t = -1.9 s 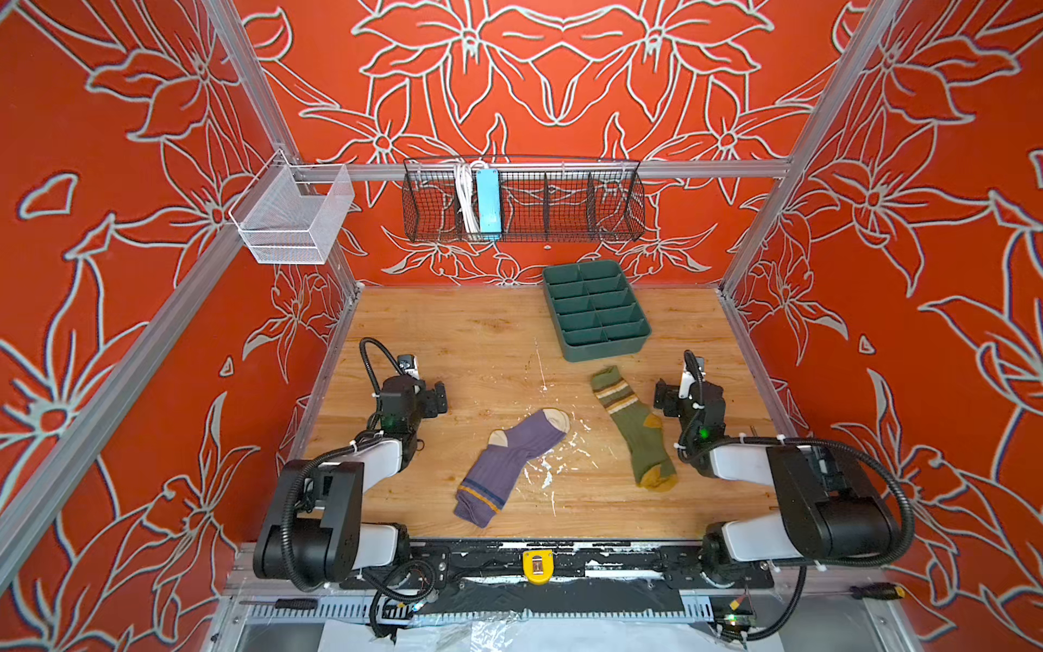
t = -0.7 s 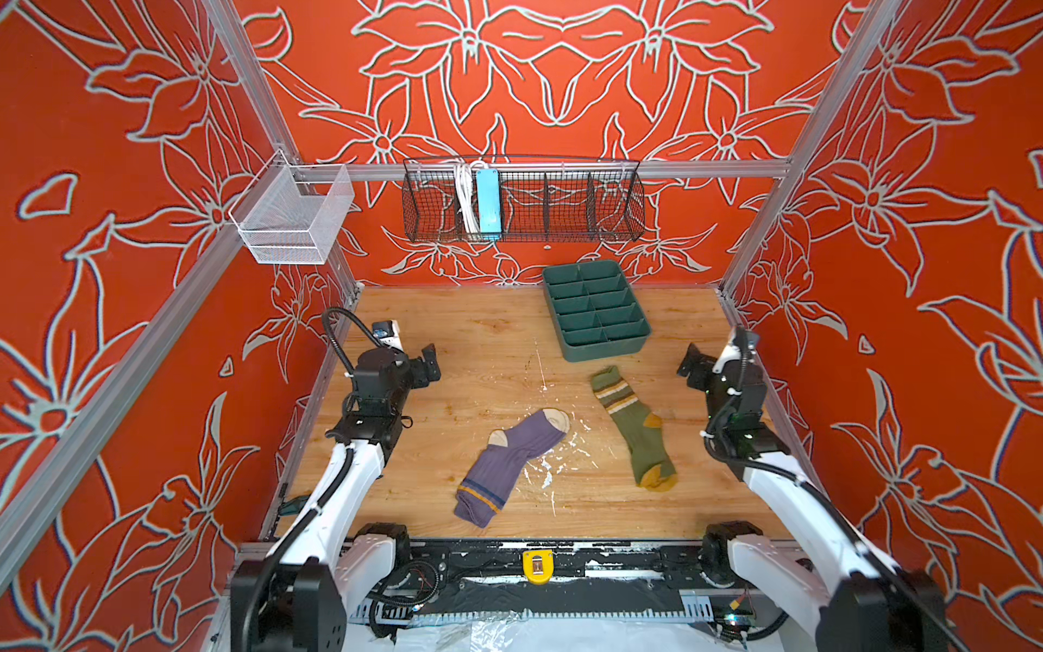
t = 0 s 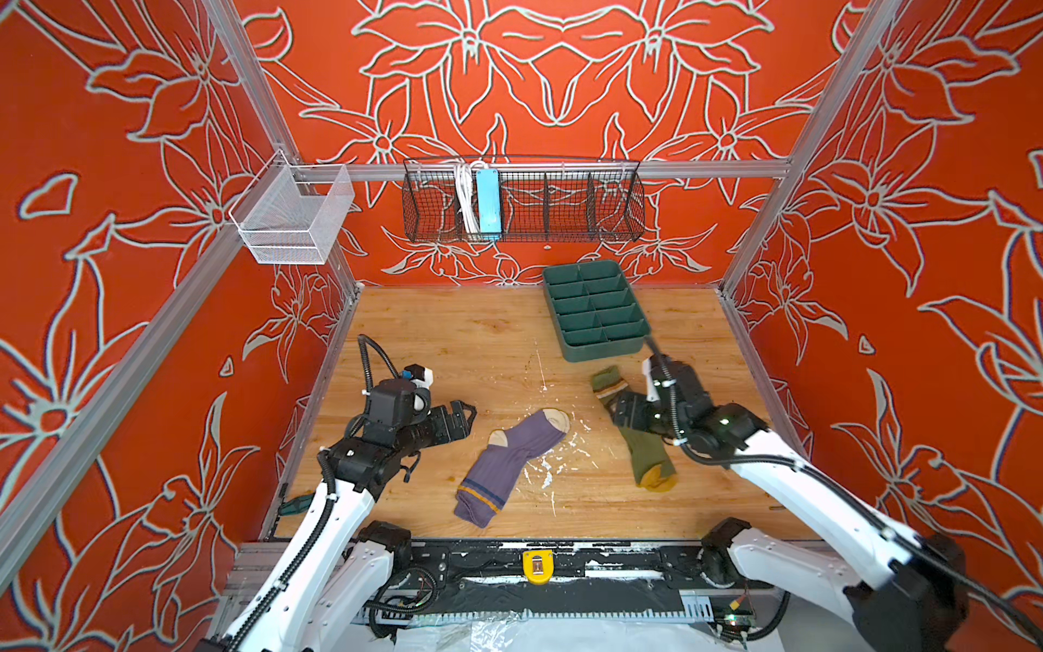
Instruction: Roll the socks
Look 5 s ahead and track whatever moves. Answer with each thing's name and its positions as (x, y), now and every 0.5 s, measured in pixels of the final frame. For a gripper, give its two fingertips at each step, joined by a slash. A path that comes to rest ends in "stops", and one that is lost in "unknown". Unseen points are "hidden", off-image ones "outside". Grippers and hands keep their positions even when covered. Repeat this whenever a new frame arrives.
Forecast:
purple sock: (507, 463) (507, 463) (506, 462) (504, 458) (504, 455) (507, 442) (510, 438) stops
left gripper: (476, 411)/(456, 401) (484, 421)/(469, 404) (486, 408)/(472, 392) (484, 389)/(473, 374) (479, 385)/(465, 375) (485, 412)/(464, 403) (491, 473)/(479, 456) (496, 510)/(490, 487) (500, 507)/(495, 487) stops
right gripper: (606, 407)/(623, 393) (554, 427)/(561, 411) (542, 417)/(548, 409) (531, 409)/(536, 403) (526, 413)/(531, 405) (525, 396)/(532, 387) (554, 404)/(568, 391) (574, 405)/(594, 388) (577, 398)/(598, 383) stops

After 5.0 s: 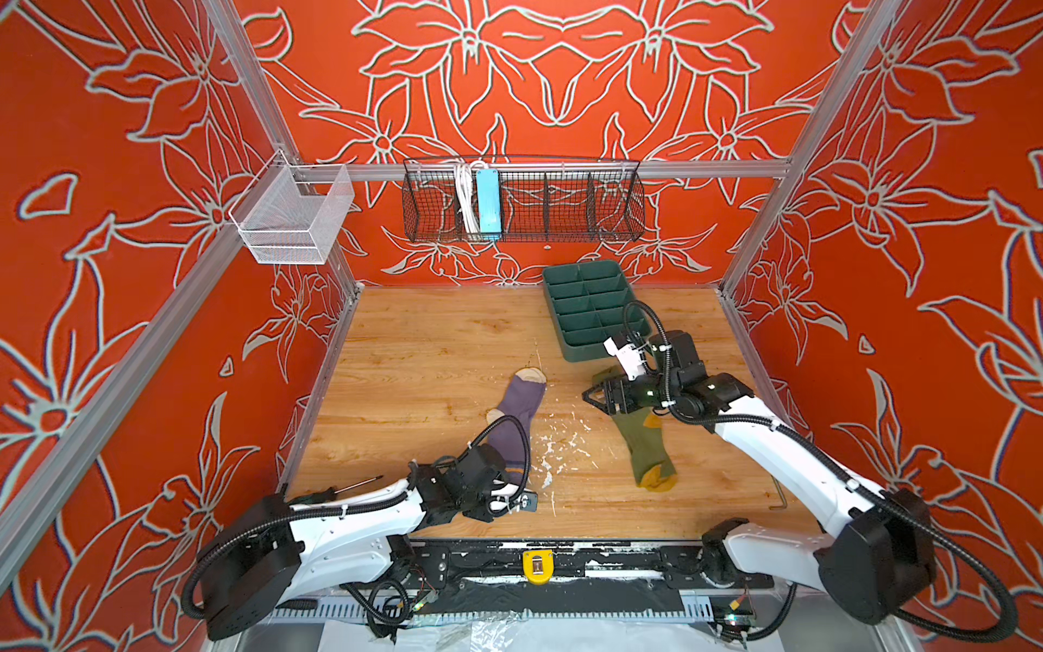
purple sock: (512, 435) (520, 436) (525, 438) (528, 438) (531, 440) (535, 448) (539, 456) stops
left gripper: (505, 502)/(502, 491) (516, 501)/(512, 493) (521, 504)/(518, 497) (528, 496)/(523, 491) (538, 499)/(533, 494) (547, 507)/(541, 502) (556, 515)/(549, 510) stops
right gripper: (582, 396)/(603, 383) (605, 398)/(625, 390) (603, 425)/(623, 409) (614, 427)/(631, 388) (634, 417)/(634, 368) (618, 431)/(634, 391) (603, 444)/(634, 414) (580, 480)/(604, 458) (564, 497)/(581, 478) (558, 500)/(575, 482) (555, 501)/(571, 485)

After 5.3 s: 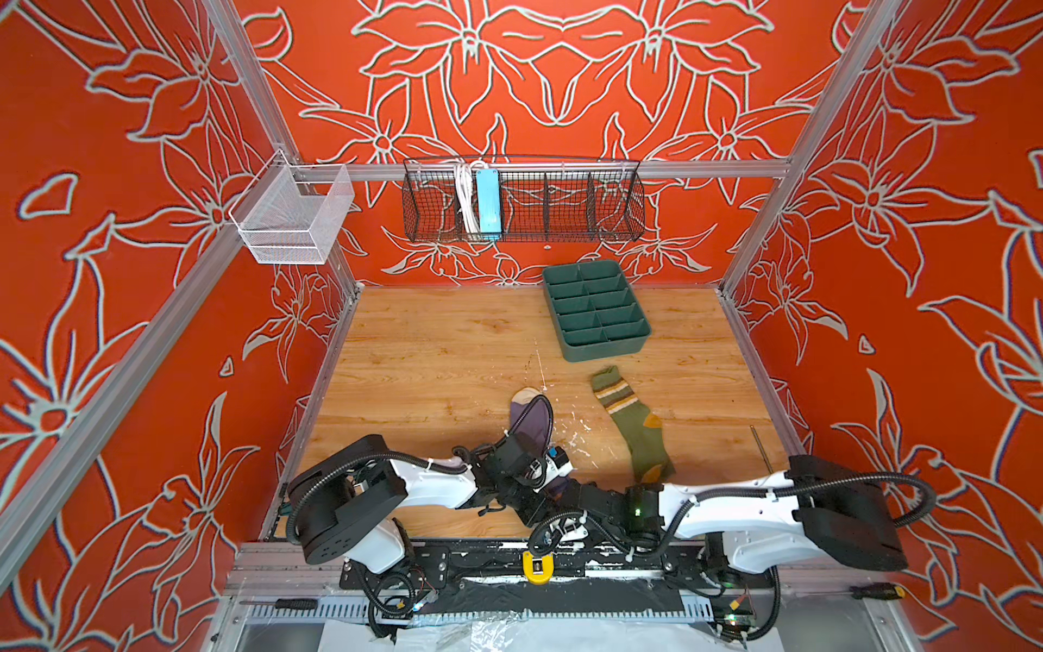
left gripper: (548, 517)/(541, 512) (538, 506)/(524, 507) (475, 428)/(435, 394) (504, 452)/(479, 412) (532, 492)/(504, 478) (535, 499)/(506, 487) (535, 496)/(509, 488) (537, 497)/(516, 491) (541, 504)/(527, 500) (552, 517)/(544, 516) (562, 520)/(554, 518)
right gripper: (552, 500)/(569, 484) (551, 502)/(565, 490) (552, 513)/(564, 506) (536, 496)/(546, 492) (536, 485)/(545, 481) (535, 482)/(544, 479) (535, 482)/(544, 479) (545, 472)/(560, 469) (588, 427)/(614, 417) (652, 370)/(691, 343) (659, 402)/(694, 373)

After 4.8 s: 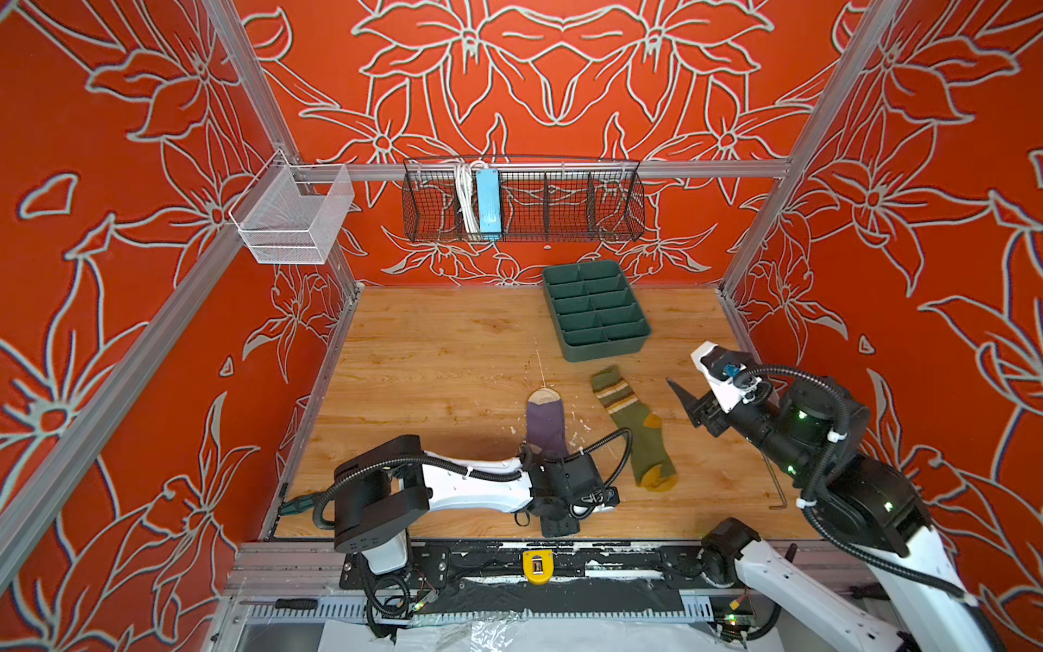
left gripper: (562, 522)/(554, 520) (562, 518)/(554, 515) (562, 517)/(554, 513) (562, 516)/(553, 513) (557, 513)/(548, 510) (546, 501)/(532, 497) (532, 488)/(508, 474) (518, 475)/(485, 450) (540, 479)/(511, 459) (549, 486)/(523, 472) (550, 491)/(530, 482)
right gripper: (667, 380)/(706, 352) (644, 446)/(670, 415) (606, 492)/(632, 467) (575, 505)/(602, 487) (566, 503)/(590, 487) (561, 499)/(583, 486) (553, 497)/(570, 489) (546, 496)/(558, 492) stops

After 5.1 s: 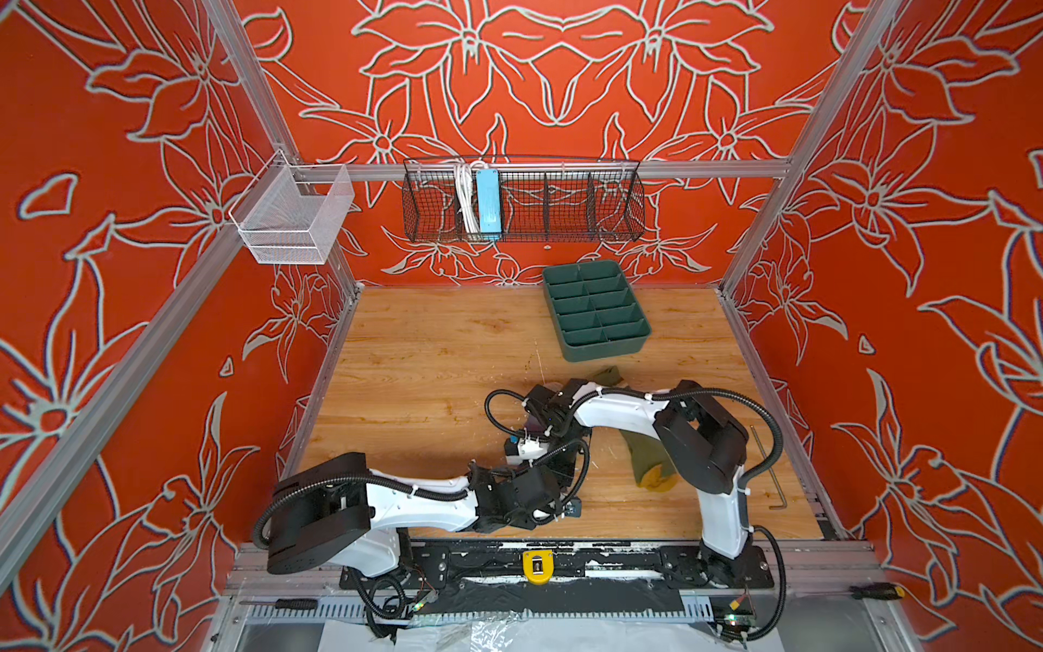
left gripper: (551, 492)/(531, 484) (548, 500)/(533, 495) (545, 509)/(535, 506) (549, 507)/(541, 506) (556, 500)/(549, 498) (559, 497)/(552, 496) (557, 497)/(551, 496) (553, 496)/(545, 495) (546, 486)/(531, 484) (512, 432)/(482, 397) (511, 428)/(476, 384)
right gripper: (549, 491)/(561, 487) (593, 450)/(607, 441) (637, 409)/(654, 395) (635, 417)/(662, 405) (600, 458)/(643, 452) (578, 486)/(617, 482) (567, 491)/(598, 484) (561, 491)/(587, 483) (553, 490)/(573, 483) (554, 500)/(567, 495) (556, 503)/(568, 500)

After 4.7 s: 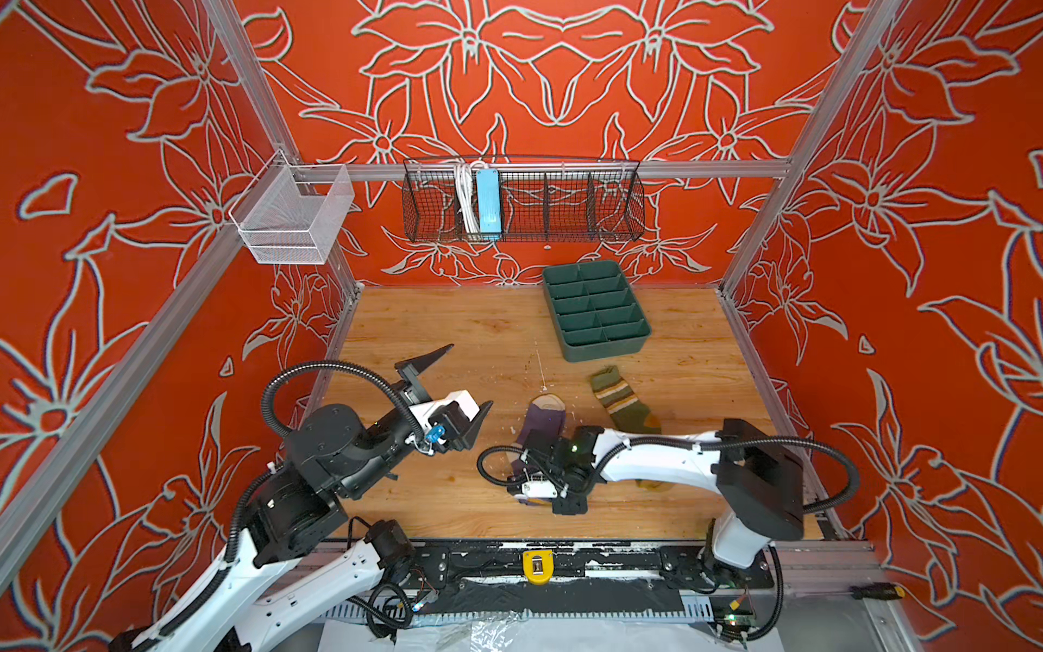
left gripper: (492, 401)/(455, 344) (523, 447)/(490, 411) (552, 489)/(524, 475) (554, 490)/(533, 480) (555, 492)/(538, 483) (558, 497)/(545, 493) (559, 502)/(550, 502) (557, 504)/(549, 504) (552, 505)/(544, 504) stops
right gripper: (557, 507)/(569, 504) (556, 500)/(567, 497) (554, 493)/(566, 490) (557, 488)/(568, 485) (561, 487)/(574, 484) (605, 422)/(628, 411) (646, 373)/(682, 353) (651, 399)/(687, 373) (627, 465)/(647, 429) (590, 480)/(619, 458) (570, 482)/(592, 461)

